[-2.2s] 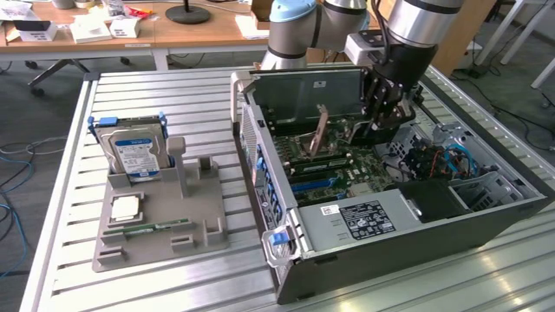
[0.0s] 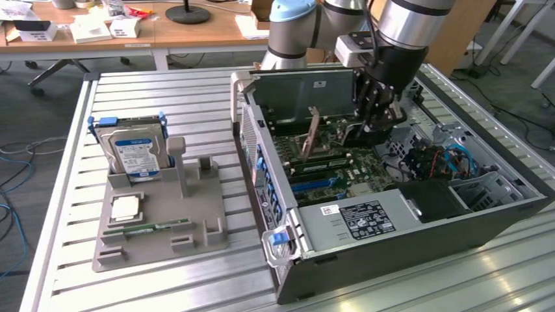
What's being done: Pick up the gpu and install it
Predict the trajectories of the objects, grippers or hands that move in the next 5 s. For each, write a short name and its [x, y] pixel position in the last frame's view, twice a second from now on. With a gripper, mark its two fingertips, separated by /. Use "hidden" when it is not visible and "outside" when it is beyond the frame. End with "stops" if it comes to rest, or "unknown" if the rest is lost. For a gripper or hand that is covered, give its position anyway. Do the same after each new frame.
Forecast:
graphics card with metal bracket: [343, 140] [342, 143] [340, 146] [339, 149] [338, 151] [337, 152] [336, 154] [335, 155] [334, 157] stops
gripper: [358, 131]/[362, 137] [355, 132]/[359, 139] [354, 135]/[358, 142] [352, 138]/[356, 145] [351, 141]/[355, 148] [350, 143]/[354, 149] [350, 143]/[353, 150] [349, 145]/[353, 152] [348, 148]/[352, 154] stops

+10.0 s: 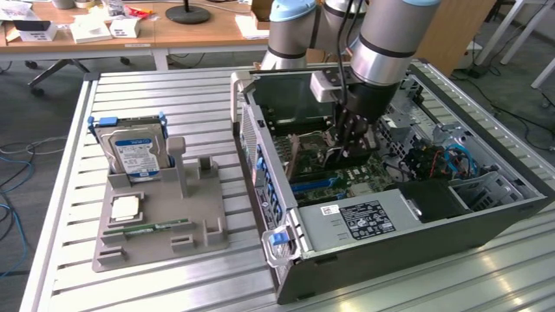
graphics card with metal bracket: [323, 164] [323, 165] [323, 165] [322, 166] [321, 167] [321, 168] [319, 169] [317, 169] stops
gripper: [338, 154]/[342, 161] [337, 156]/[341, 163] [337, 156]/[341, 163] [337, 157]/[340, 164] [336, 158]/[340, 165] [336, 158]/[339, 165] [333, 158]/[337, 165] [332, 159]/[335, 166] stops

